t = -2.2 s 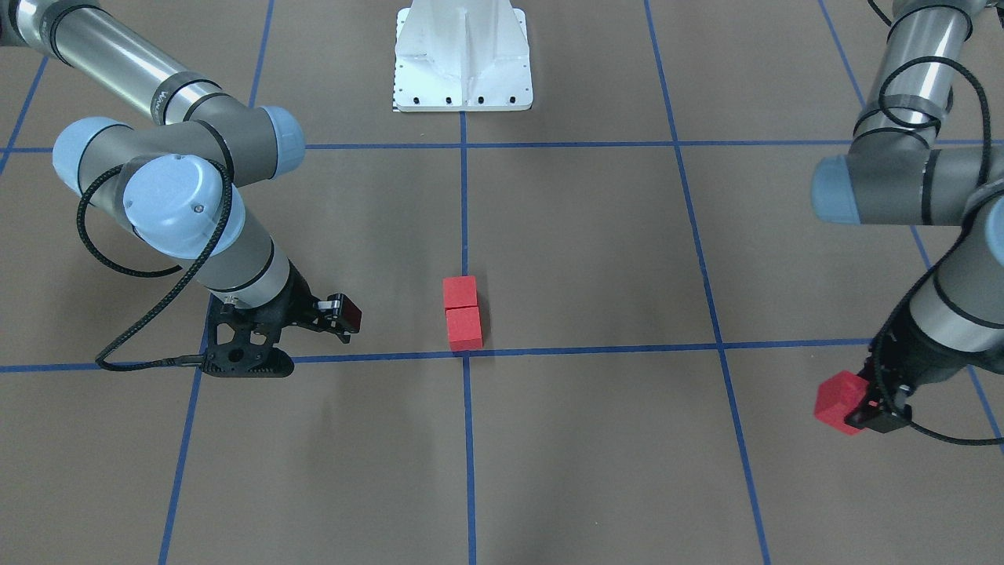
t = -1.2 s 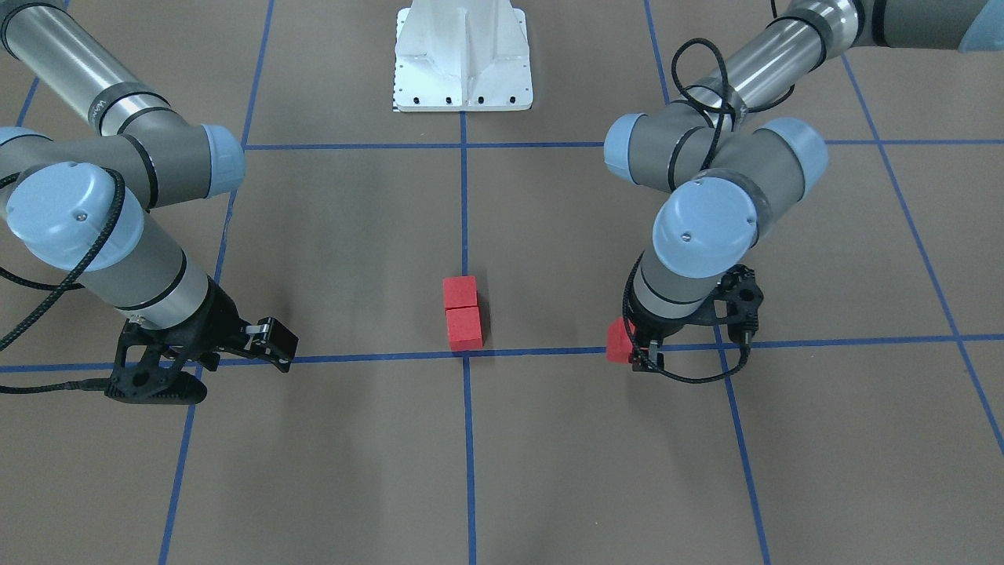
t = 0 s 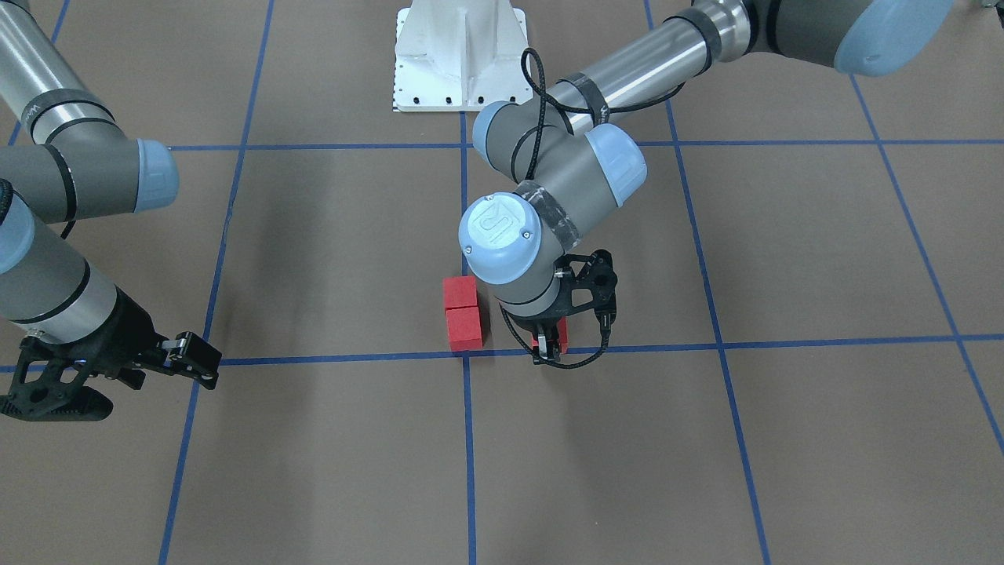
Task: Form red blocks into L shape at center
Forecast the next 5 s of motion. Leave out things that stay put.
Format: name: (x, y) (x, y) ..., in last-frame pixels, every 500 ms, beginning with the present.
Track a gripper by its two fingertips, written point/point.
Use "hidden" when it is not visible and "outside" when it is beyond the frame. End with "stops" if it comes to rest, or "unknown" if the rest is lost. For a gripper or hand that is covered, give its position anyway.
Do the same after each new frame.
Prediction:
red block: (549, 331) (536, 329) (522, 326) (508, 323) (506, 322) (503, 321) stops
robot's left gripper: (554, 317)/(555, 349) (532, 311)/(535, 342) (520, 304)/(522, 335) (513, 305)/(516, 336) (508, 305)/(510, 336) stops
robot's right gripper: (215, 384)/(149, 384) (190, 385)/(123, 386) (186, 385)/(119, 386) (186, 385)/(118, 386) (186, 385)/(118, 386) (186, 385)/(119, 386) (186, 385)/(119, 386) (186, 384)/(119, 386) (185, 385)/(117, 386) stops

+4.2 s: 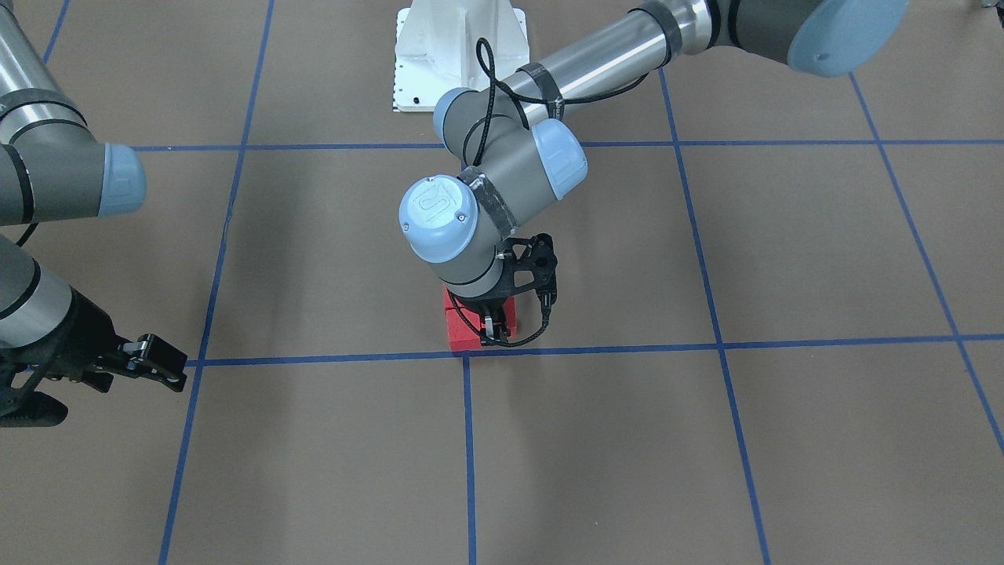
robot's left gripper: (503, 302)/(504, 333) (502, 302)/(504, 333) (502, 302)/(503, 333) (500, 300)/(501, 331) (499, 301)/(499, 332) (500, 302)/(500, 333) (499, 296)/(500, 338) (497, 291)/(497, 345) (534, 304)/(527, 364) (687, 321)/(654, 375) (972, 331)/(901, 363)
robot's right gripper: (182, 386)/(115, 387) (178, 387)/(110, 388) (177, 387)/(110, 388) (176, 387)/(109, 388) (176, 387)/(108, 388) (176, 387)/(108, 388) (176, 387)/(108, 388) (174, 388)/(106, 389) (160, 393)/(91, 393) (130, 400)/(59, 401) (37, 401)/outside

